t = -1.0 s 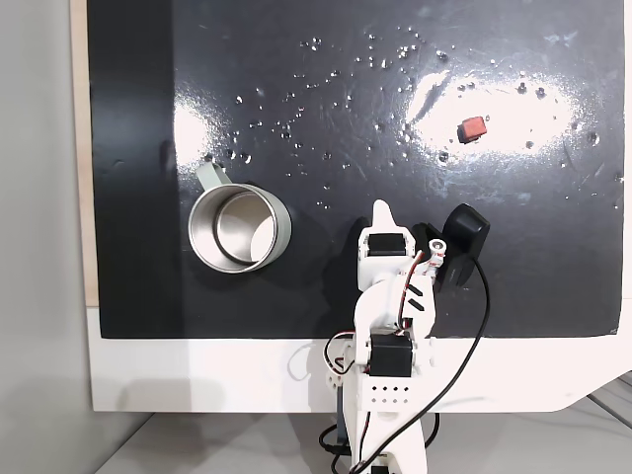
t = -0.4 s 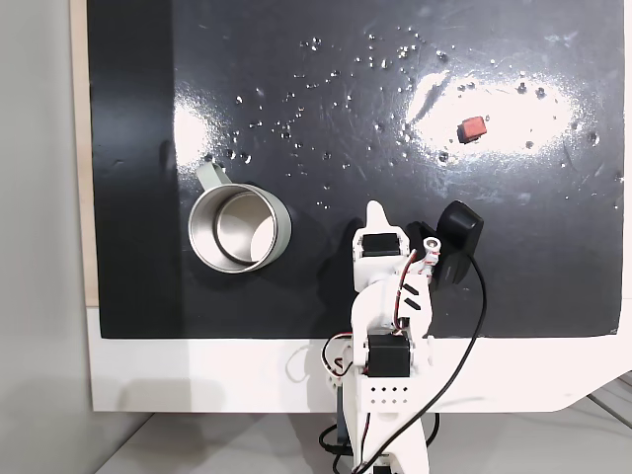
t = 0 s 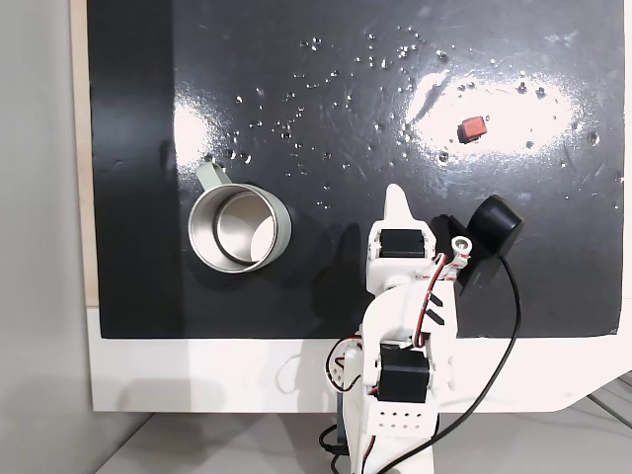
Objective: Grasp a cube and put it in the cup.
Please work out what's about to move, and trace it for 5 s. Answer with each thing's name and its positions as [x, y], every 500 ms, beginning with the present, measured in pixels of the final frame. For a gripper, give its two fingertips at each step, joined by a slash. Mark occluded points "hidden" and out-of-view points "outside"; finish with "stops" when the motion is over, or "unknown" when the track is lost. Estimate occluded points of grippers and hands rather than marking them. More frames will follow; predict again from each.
gripper: [396, 188]/[396, 188] [441, 163]/[441, 163] [505, 130]/[505, 130] [507, 113]/[507, 113] [473, 129]/[473, 124] [487, 134]/[480, 100] [484, 144]/[474, 99] [483, 150]/[474, 111] [483, 149]/[475, 112] [475, 144]/[469, 118] [480, 148]/[478, 137]

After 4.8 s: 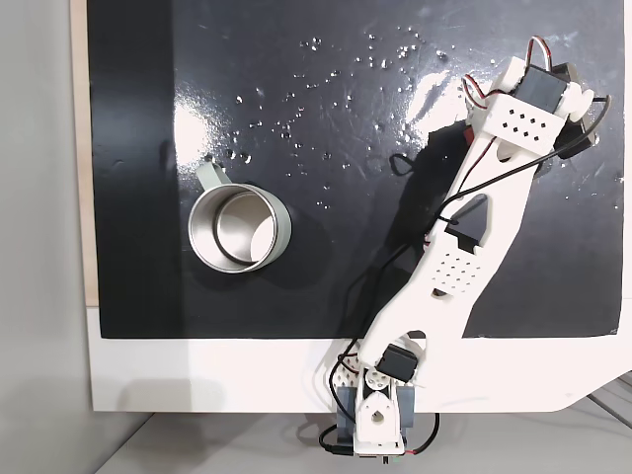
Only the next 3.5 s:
gripper: [477, 146]/[474, 133] [484, 145]/[482, 134] [488, 124]/[486, 112] [452, 119]/[449, 106] [326, 136]/[320, 125] [275, 208]/[267, 200] [262, 220]/[253, 213] [253, 238]/[222, 213]

